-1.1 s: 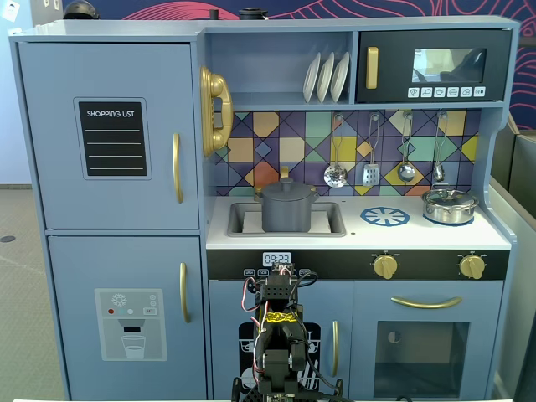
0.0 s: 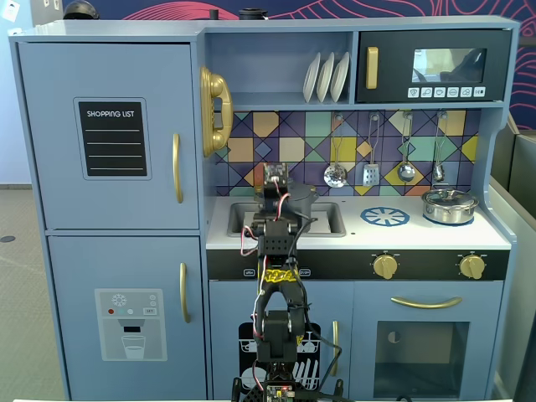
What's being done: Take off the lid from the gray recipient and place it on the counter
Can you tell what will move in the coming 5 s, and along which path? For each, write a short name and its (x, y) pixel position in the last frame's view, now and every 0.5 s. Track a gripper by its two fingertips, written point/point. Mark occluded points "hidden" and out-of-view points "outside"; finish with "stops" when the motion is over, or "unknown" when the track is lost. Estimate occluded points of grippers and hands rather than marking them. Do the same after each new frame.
gray pot lid: (286, 189) (286, 189) (286, 189) (286, 189) (286, 189) (309, 168) (361, 199) (376, 226) stops
black robot gripper: (270, 204)/(284, 204) (270, 190)/(294, 190) (273, 187)/(295, 187) (277, 185)/(293, 185) (281, 184)/(291, 184) (301, 162)/(312, 163) (358, 192)/(367, 194) (372, 217)/(381, 220) (370, 217)/(384, 222) (360, 214)/(383, 221) (326, 211)/(341, 214)

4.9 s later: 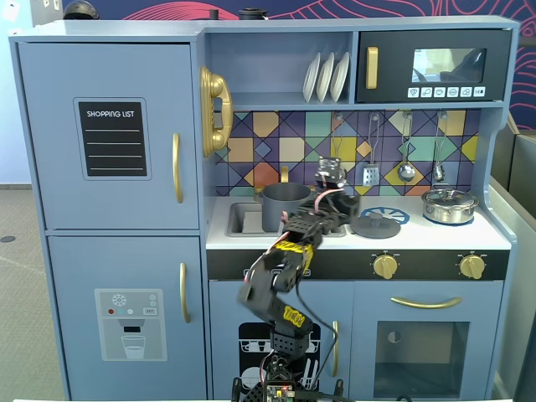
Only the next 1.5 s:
black robot gripper: (338, 200)/(354, 204) (282, 253)/(288, 253) (281, 296)/(286, 296) (280, 296)/(285, 296)

